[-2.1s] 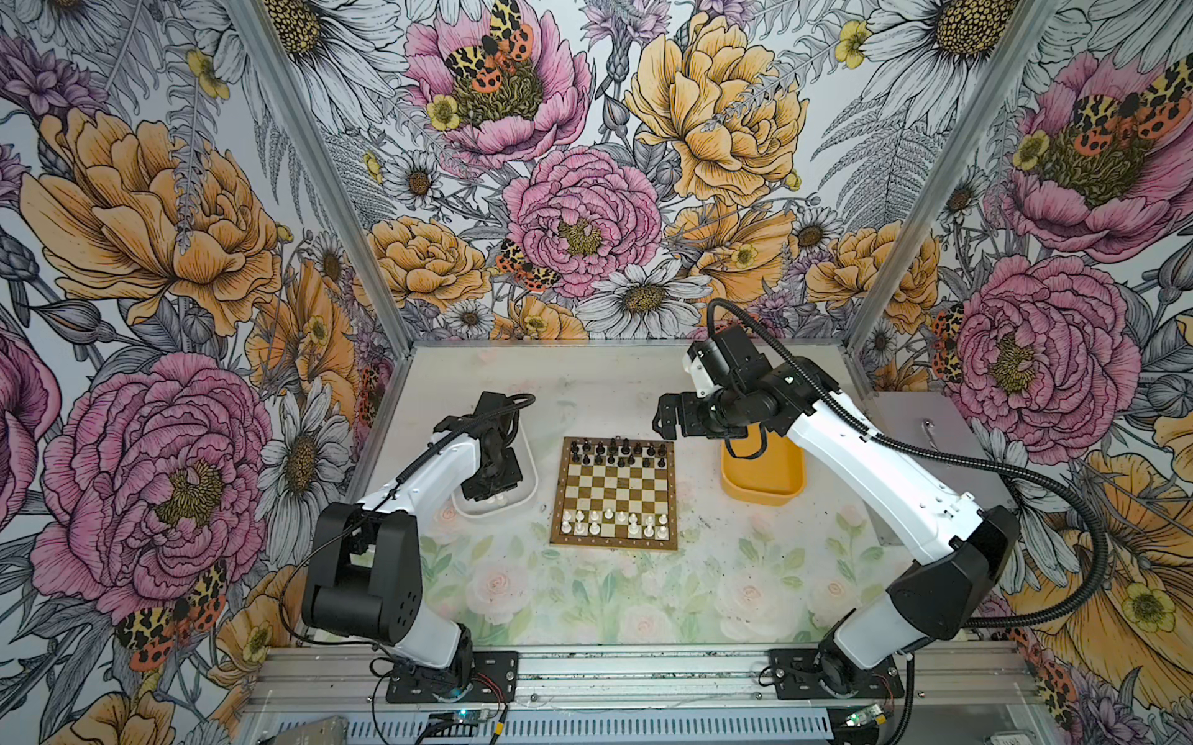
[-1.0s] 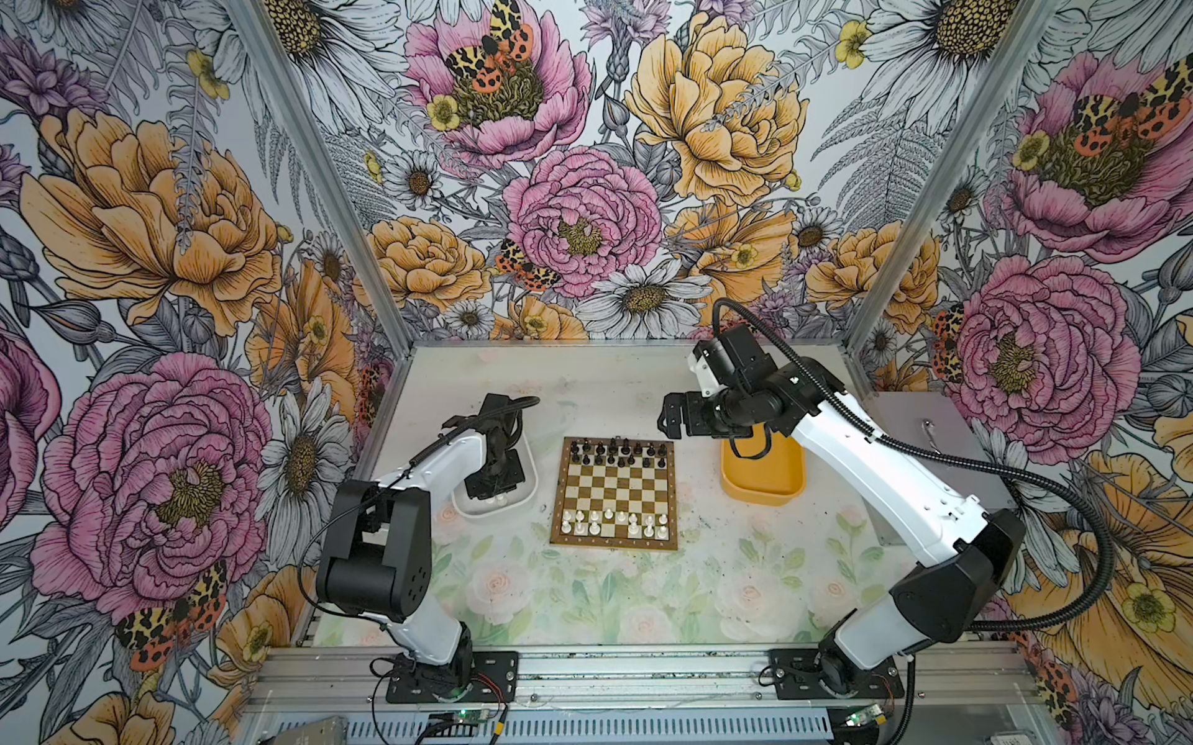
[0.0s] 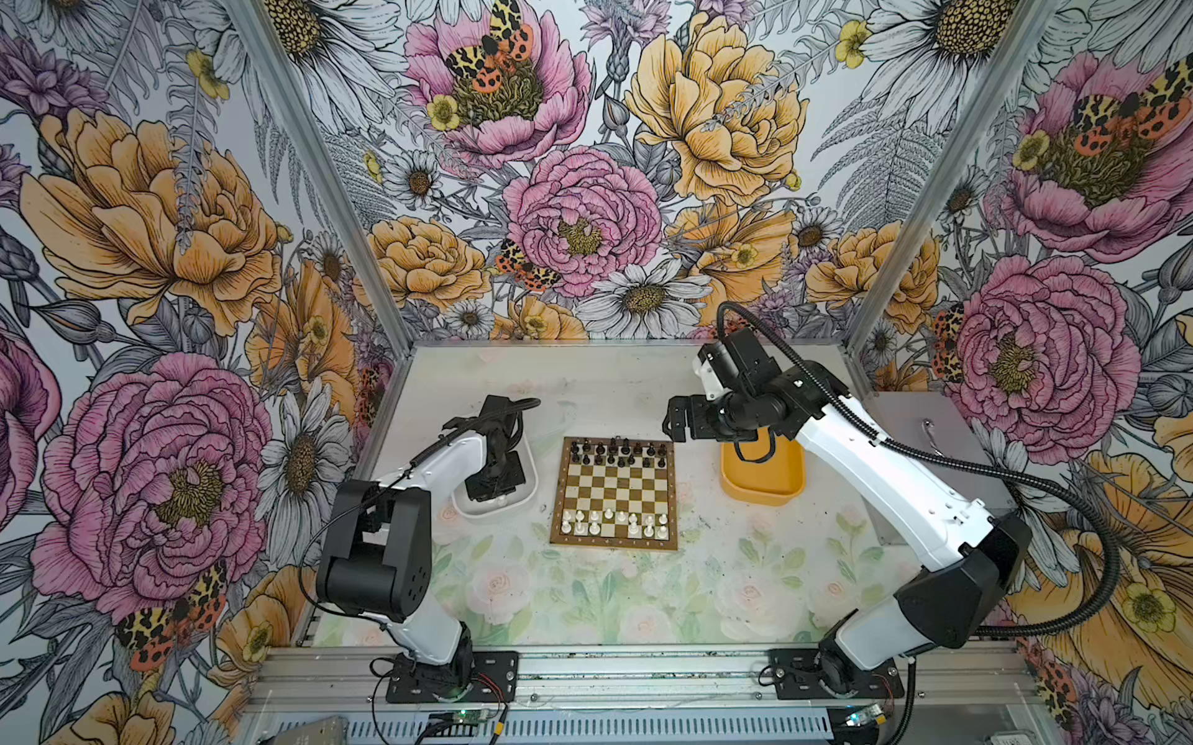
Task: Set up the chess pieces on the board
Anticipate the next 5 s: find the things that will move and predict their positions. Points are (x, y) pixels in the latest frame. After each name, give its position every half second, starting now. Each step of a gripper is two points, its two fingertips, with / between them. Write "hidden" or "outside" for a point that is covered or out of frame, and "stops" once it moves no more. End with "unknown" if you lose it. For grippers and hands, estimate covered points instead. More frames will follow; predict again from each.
left gripper: (492, 495)/(498, 492) (491, 484)/(496, 480) (493, 467)/(499, 463) (548, 491)/(553, 489) (610, 516)/(614, 512) (630, 516)/(633, 512) stops
right gripper: (664, 428)/(675, 441) (665, 428)/(676, 441) (670, 430)/(681, 443) (689, 451)/(703, 469) (710, 476)/(728, 497) (722, 483)/(741, 508) (726, 485)/(744, 511) stops

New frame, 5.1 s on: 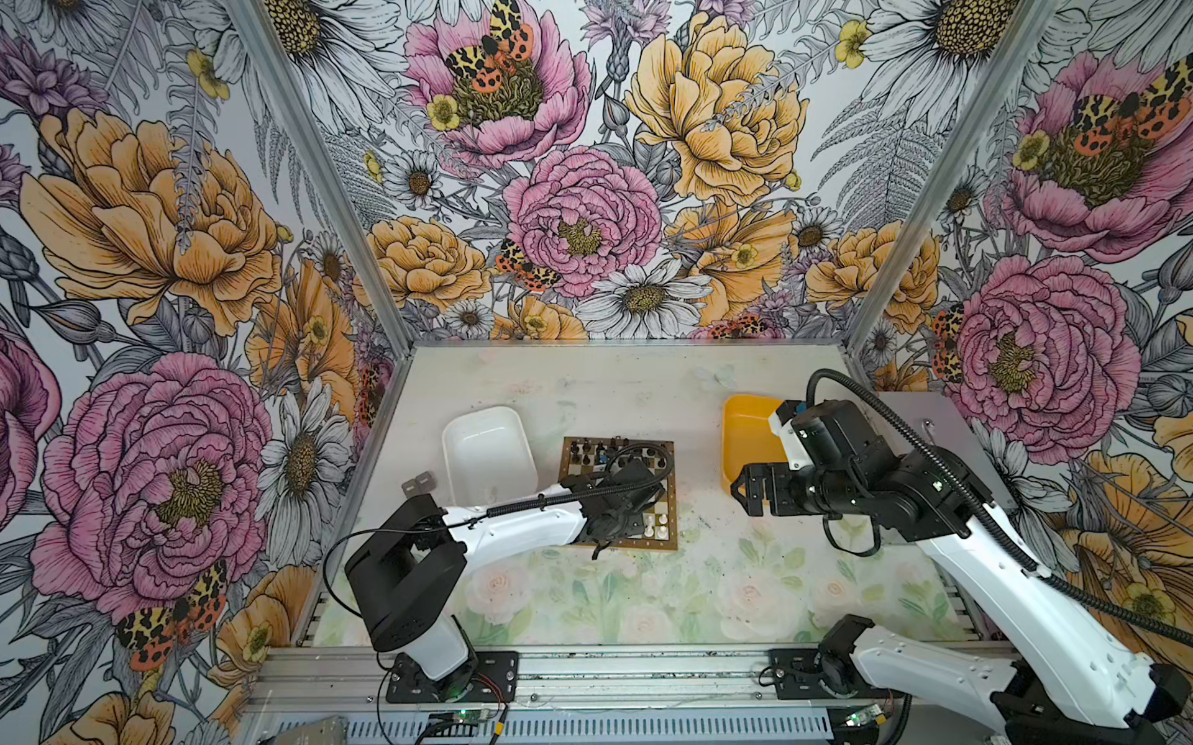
left gripper: (628, 520)/(639, 512) (628, 518)/(639, 510) (626, 516)/(638, 508) (582, 508)/(594, 502) (522, 509)/(534, 503) (471, 511)/(484, 505) (475, 499)/(490, 494) stops
right gripper: (731, 488)/(749, 514) (731, 488)/(749, 514) (731, 488)/(749, 512) (723, 480)/(739, 502) (695, 461)/(708, 478) (664, 440)/(675, 453) stops

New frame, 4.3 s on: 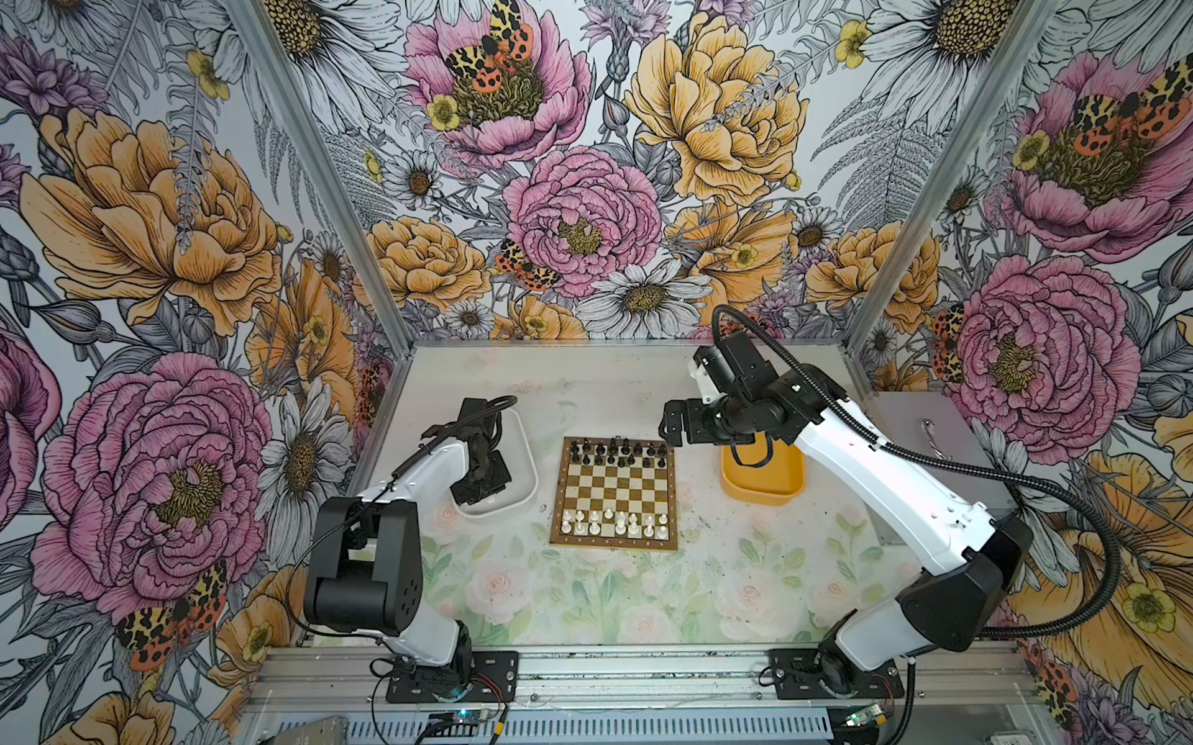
left gripper: (481, 499)/(494, 494) (482, 498)/(493, 494) (484, 498)/(491, 494) (485, 494)/(490, 490) (498, 486)/(504, 482) (547, 498)/(552, 495) (597, 516)/(603, 512) (613, 518)/(618, 514) stops
right gripper: (660, 432)/(671, 445) (661, 431)/(672, 444) (661, 431)/(672, 444) (662, 430)/(673, 443) (667, 435)/(678, 449) (684, 452)/(697, 471) (703, 470)/(720, 494) (711, 476)/(729, 500) stops

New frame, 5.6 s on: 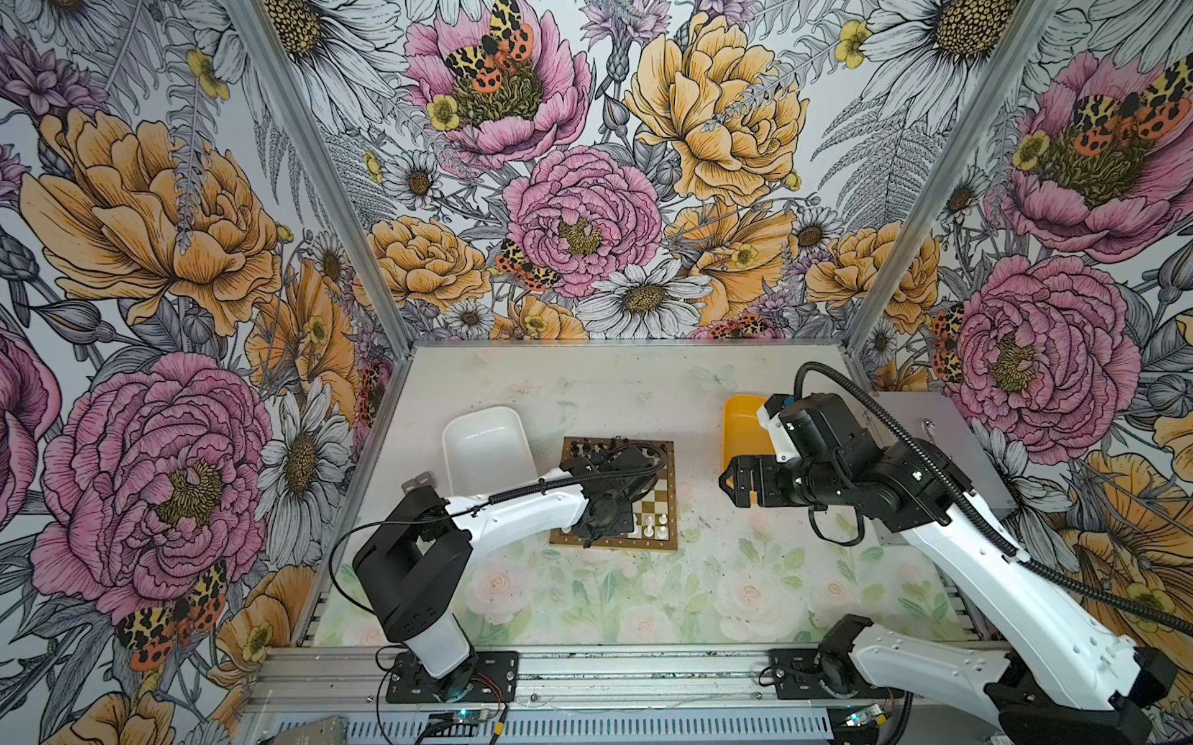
left gripper: (619, 518)/(624, 514) (615, 519)/(626, 512) (612, 515)/(623, 507) (601, 491)/(612, 486) (457, 477)/(475, 473) (374, 481)/(394, 475) (374, 482)/(398, 471) (404, 468)/(455, 445) (412, 462)/(466, 440) (420, 455)/(478, 436) (427, 449)/(488, 432)
right gripper: (719, 481)/(736, 505) (719, 480)/(736, 504) (718, 478)/(734, 502) (718, 470)/(734, 492) (774, 462)/(777, 483) (797, 463)/(794, 484) (794, 459)/(789, 480) (790, 450)/(782, 473) (784, 444)/(777, 469) (778, 439)/(772, 465) (774, 434)/(768, 462)

